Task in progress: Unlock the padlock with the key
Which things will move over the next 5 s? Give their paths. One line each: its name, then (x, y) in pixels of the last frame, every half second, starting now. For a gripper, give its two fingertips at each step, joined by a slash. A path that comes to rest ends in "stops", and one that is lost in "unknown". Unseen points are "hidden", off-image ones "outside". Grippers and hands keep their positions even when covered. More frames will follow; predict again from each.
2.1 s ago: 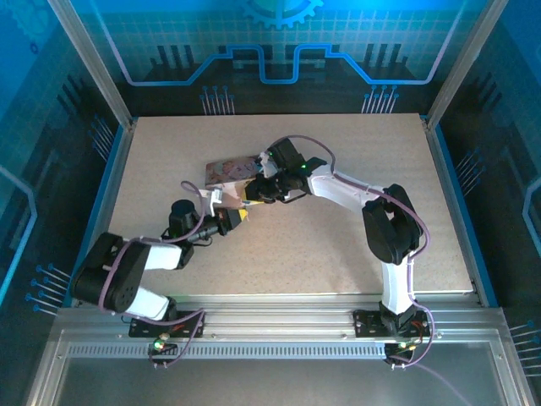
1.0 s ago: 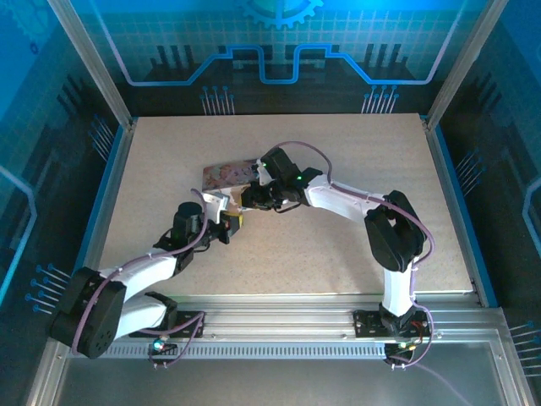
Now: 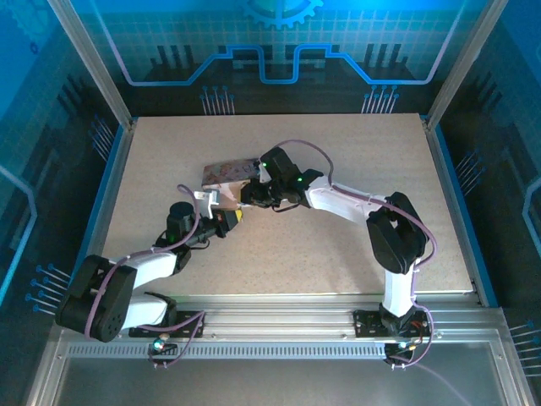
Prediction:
pink illustrated box: (240, 184) (243, 183) (246, 183) (249, 183) (251, 182) (254, 182) (257, 184) stops
small blue padlock: (240, 206) (241, 206) (243, 206) (246, 206) (249, 207) (250, 207) hidden hidden (261, 218) stops
robot's left gripper: (240, 212)/(240, 212) (238, 215)/(238, 215) (242, 215)/(242, 215) (247, 215)/(247, 215) (247, 210)/(247, 210) (249, 216)/(249, 216) (252, 224)/(252, 224) (252, 225)/(252, 225) (259, 225)/(259, 225) (256, 231)/(256, 231) (257, 230)/(257, 230)
robot's right gripper: (243, 200)/(246, 201) (242, 202)/(245, 204) (246, 204)/(249, 205) (249, 205)/(252, 206) (248, 203)/(251, 204) (250, 208)/(253, 209) (254, 215)/(257, 216) (254, 215)/(258, 217) (253, 218)/(266, 223) (258, 216)/(272, 221) (256, 220)/(268, 224)

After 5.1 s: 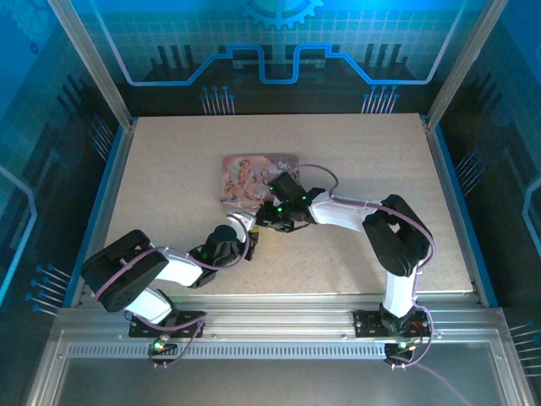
pink illustrated box: (260, 184) (260, 184) (260, 184) (262, 183) (266, 181) (272, 180) (276, 177) (276, 175) stops
small blue padlock: (259, 217) (259, 217) (260, 217) (263, 217) (267, 216) (277, 212) (281, 209) hidden hidden hidden hidden
small metal key: hidden hidden (260, 228) (261, 230) (265, 226) (272, 224) hidden hidden hidden hidden hidden
robot's left gripper: (257, 231)/(257, 231) (255, 232)/(255, 232) (250, 223)/(258, 228) (233, 215)/(243, 218) (225, 214)/(236, 216) stops
robot's right gripper: (258, 223)/(266, 225) (260, 225)/(260, 225) (262, 224)/(262, 224) (265, 221)/(265, 221) (263, 221)/(263, 221) (280, 214)/(280, 214) (282, 212)/(282, 212) (282, 211)/(282, 211) (283, 203)/(283, 203) (284, 196)/(284, 196) (292, 202)/(292, 202)

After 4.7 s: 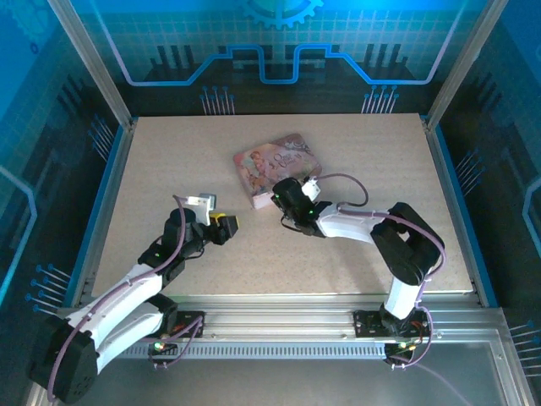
small blue padlock: hidden hidden (302, 204) (302, 204) (300, 203) (302, 202) hidden (284, 210) (282, 220) (280, 233) (277, 245)
small metal key: hidden hidden hidden hidden hidden hidden hidden (281, 219) (279, 230) (276, 244) (273, 257)
robot's left gripper: (225, 216)/(236, 217) (225, 215)/(236, 217) (224, 214)/(236, 216) (224, 215)/(236, 216) (224, 215)/(236, 216) (224, 214)/(236, 216) (224, 210)/(236, 211) (229, 201)/(244, 202) (221, 208)/(238, 208) (220, 213)/(237, 212) (205, 204)/(232, 205)
robot's right gripper: (284, 195)/(284, 195) (292, 204)/(292, 204) (295, 206)/(295, 206) (300, 206)/(300, 206) (298, 205)/(298, 205) (303, 203)/(303, 203) (317, 203)/(317, 203) (297, 205)/(297, 205) (269, 250)/(269, 250) (277, 250)/(282, 250) (294, 226)/(317, 223)

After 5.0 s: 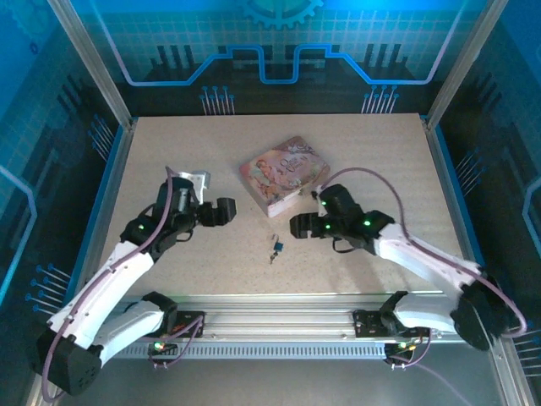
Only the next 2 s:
robot's left gripper: (205, 203)/(232, 204) (172, 179)/(202, 176) (176, 198)/(204, 197) (182, 193)/(209, 195) (180, 190)/(208, 191)
robot's right gripper: (294, 225)/(319, 222) (355, 200)/(386, 202) (360, 189)/(391, 190) (365, 191)/(394, 193) (356, 189)/(385, 188)

